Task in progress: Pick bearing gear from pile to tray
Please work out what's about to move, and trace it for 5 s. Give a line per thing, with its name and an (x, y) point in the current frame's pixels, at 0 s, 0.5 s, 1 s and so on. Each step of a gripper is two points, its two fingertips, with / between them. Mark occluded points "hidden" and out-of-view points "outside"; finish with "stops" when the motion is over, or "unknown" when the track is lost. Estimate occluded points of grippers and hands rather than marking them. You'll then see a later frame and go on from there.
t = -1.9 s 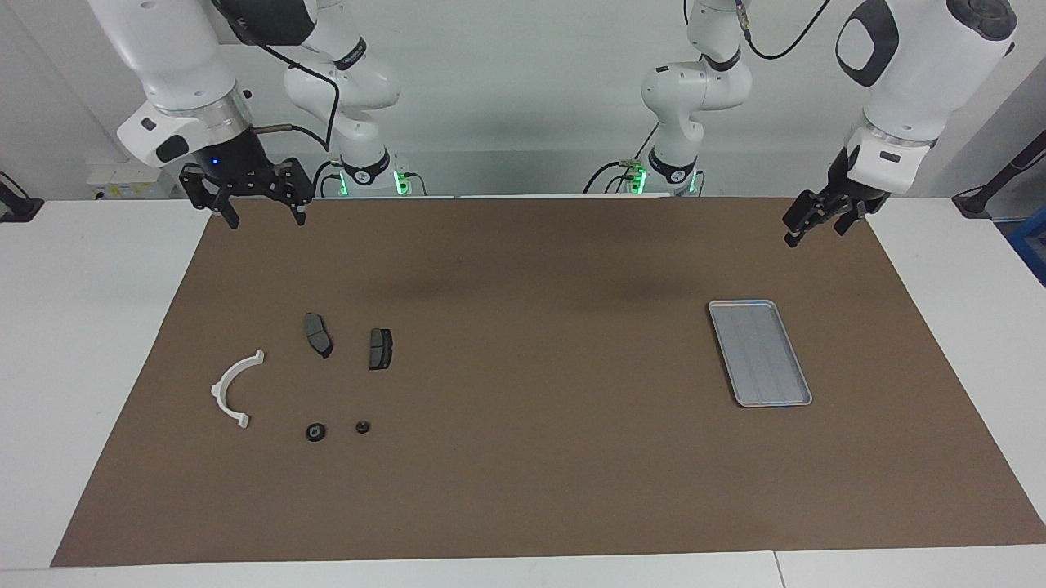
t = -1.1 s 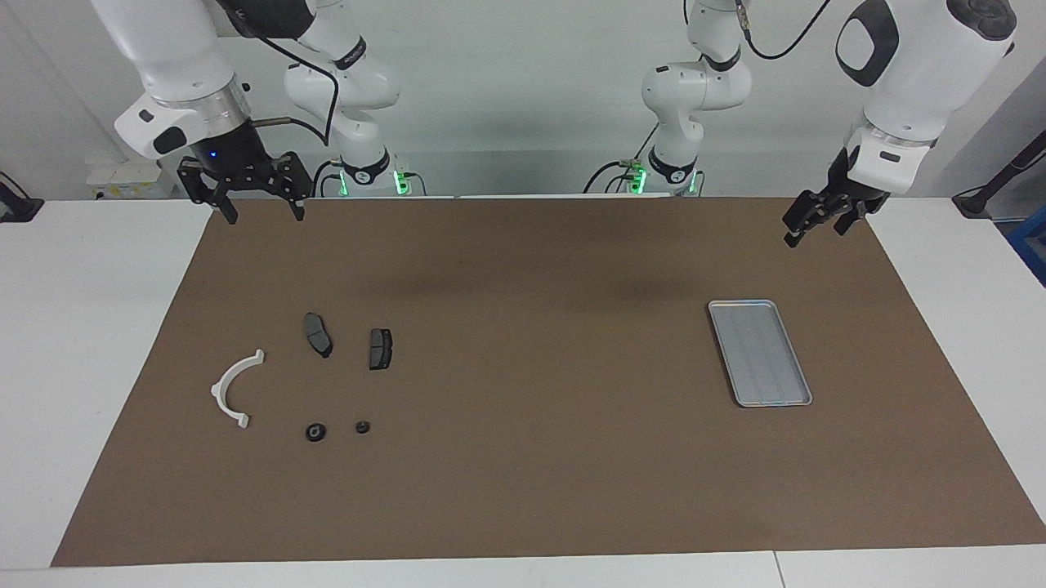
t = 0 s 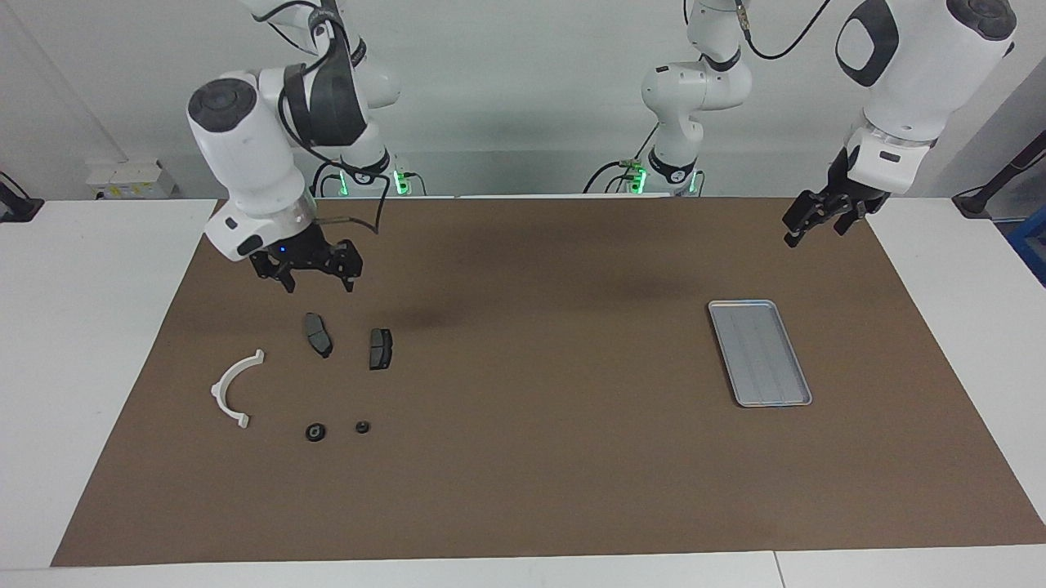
small black gear: (363, 426) (363, 426) (363, 426) (363, 426) (363, 426) (363, 426) (363, 426) (361, 424) (360, 422) (387, 367) (504, 307)
robot's right gripper: (293, 288)/(347, 287) (329, 364)/(378, 366) (329, 412)/(377, 415) (334, 424)/(382, 429) (337, 424)/(384, 431) (344, 424)/(382, 430) (349, 427)/(372, 431) (352, 428)/(365, 430) (350, 421)/(362, 423) (359, 346)/(374, 347) (509, 268)/(522, 272)

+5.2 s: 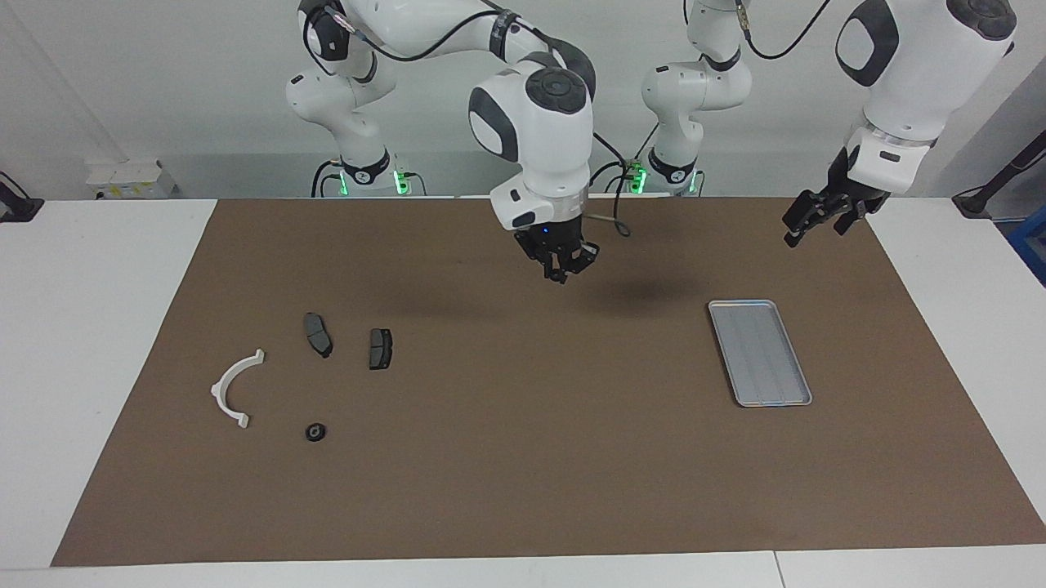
small black gear: (559, 279) (590, 326) (590, 340) (590, 341) (590, 341) (590, 341) (590, 341) (590, 341) (587, 344) (588, 346) (635, 341)
robot's left gripper: (794, 242)/(840, 230) (794, 242)/(840, 230) (794, 242)/(840, 230) (790, 242)/(836, 230) (774, 253)/(822, 243) (679, 319)/(724, 308) (580, 353)/(618, 337) (578, 357)/(611, 341) (578, 354)/(602, 342) (586, 350)/(596, 345) (638, 342)/(648, 339)
robot's right gripper: (551, 278)/(563, 282) (582, 325)/(593, 330) (583, 338)/(593, 343) (584, 340)/(596, 346) (542, 334)/(581, 354) (386, 352)/(441, 358) (282, 389)/(336, 391) (273, 415)/(323, 420) (284, 423)/(332, 427) (288, 425)/(333, 427) (293, 427)/(332, 430)

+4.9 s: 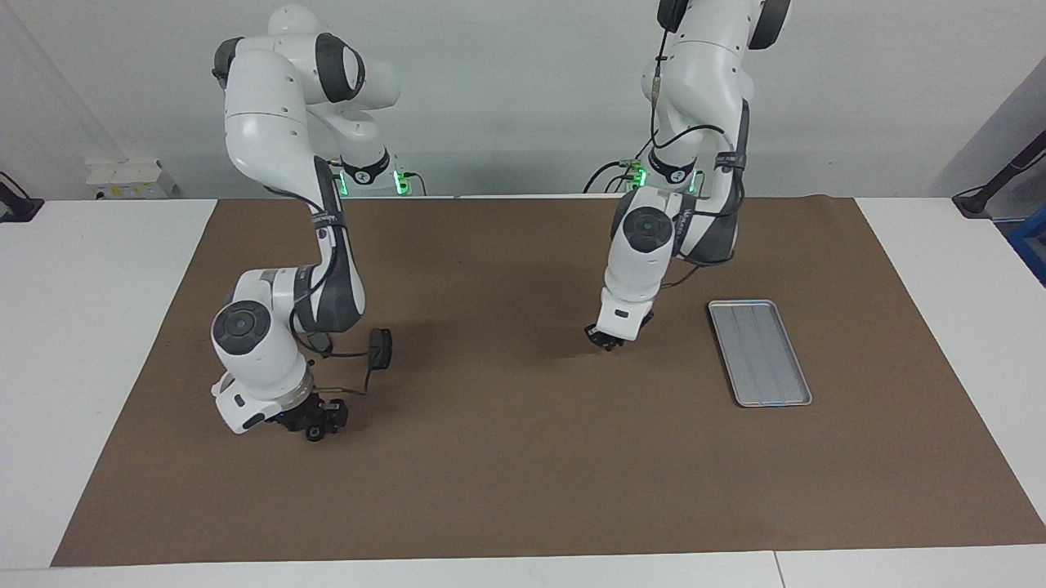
small black gear: (601, 345) (723, 332) (756, 328) (748, 324) stops
larger black bearing gear: (315, 431) (314, 433) (314, 433) (315, 402) (404, 318) (544, 295) (581, 332) (577, 348) stops
robot's left gripper: (608, 349)/(617, 345) (733, 332)/(744, 330) (758, 330)/(768, 330) (748, 324)/(759, 324) (743, 323)/(754, 323) (735, 326)/(771, 324) (734, 329)/(774, 326) (729, 330)/(769, 326) (703, 332)/(742, 326) (589, 328)/(628, 319) (561, 359)/(598, 343)
robot's right gripper: (293, 427)/(332, 430) (302, 429)/(328, 430) (306, 429)/(323, 430) (296, 400)/(315, 401) (403, 300)/(424, 303) (538, 287)/(555, 294) (576, 333)/(590, 340) (572, 345)/(586, 352) (522, 348)/(561, 369) (424, 362)/(473, 375) (336, 371)/(390, 371)

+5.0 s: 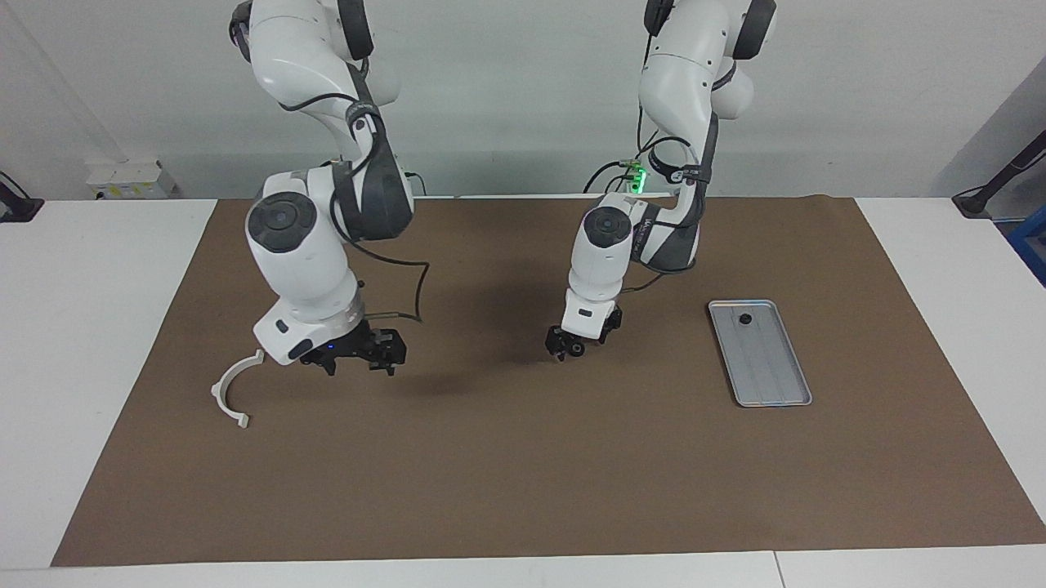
larger black bearing gear: (575, 348) (576, 348) (584, 346) (688, 345) (756, 353) (761, 362) stops
robot's left gripper: (561, 360)/(598, 343) (565, 358)/(593, 346) (580, 354)/(593, 347) (688, 351)/(703, 346) (768, 354)/(784, 351) (760, 366)/(775, 363) (754, 367)/(769, 364) (771, 344)/(813, 335) (790, 277)/(837, 268) (792, 268)/(839, 260) (791, 248)/(839, 239)
robot's right gripper: (333, 370)/(387, 371) (265, 314)/(325, 308) (242, 232)/(303, 227) (238, 212)/(299, 208) (237, 216)/(298, 214) (237, 218)/(298, 215) (239, 220)/(300, 217) (240, 221)/(301, 218) (242, 221)/(302, 218) (255, 221)/(316, 217) (253, 221)/(314, 217)

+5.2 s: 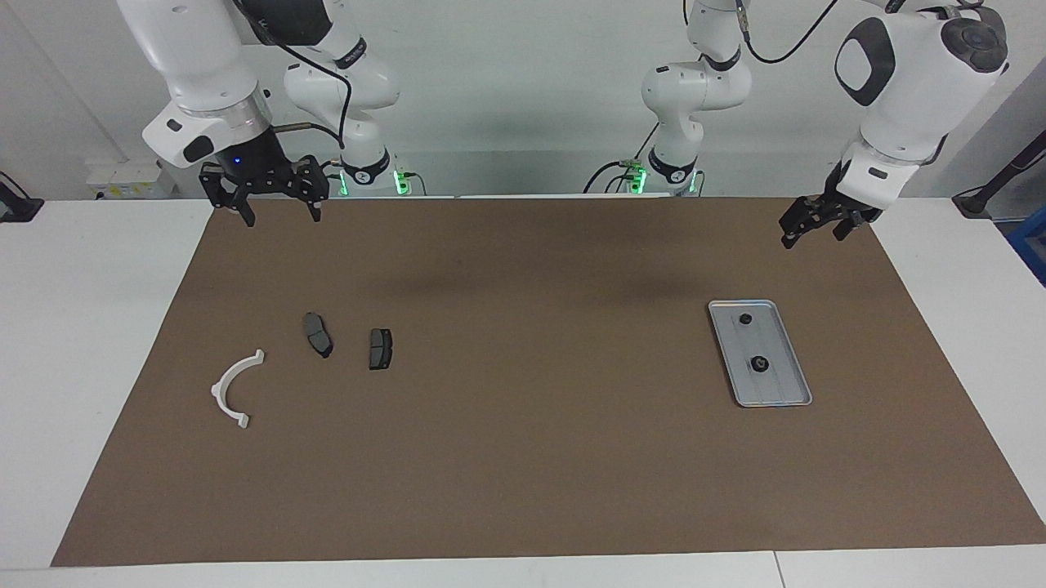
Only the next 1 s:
robot's left gripper: (790, 244)/(838, 235) (788, 237)/(837, 229) (800, 222)/(849, 213)

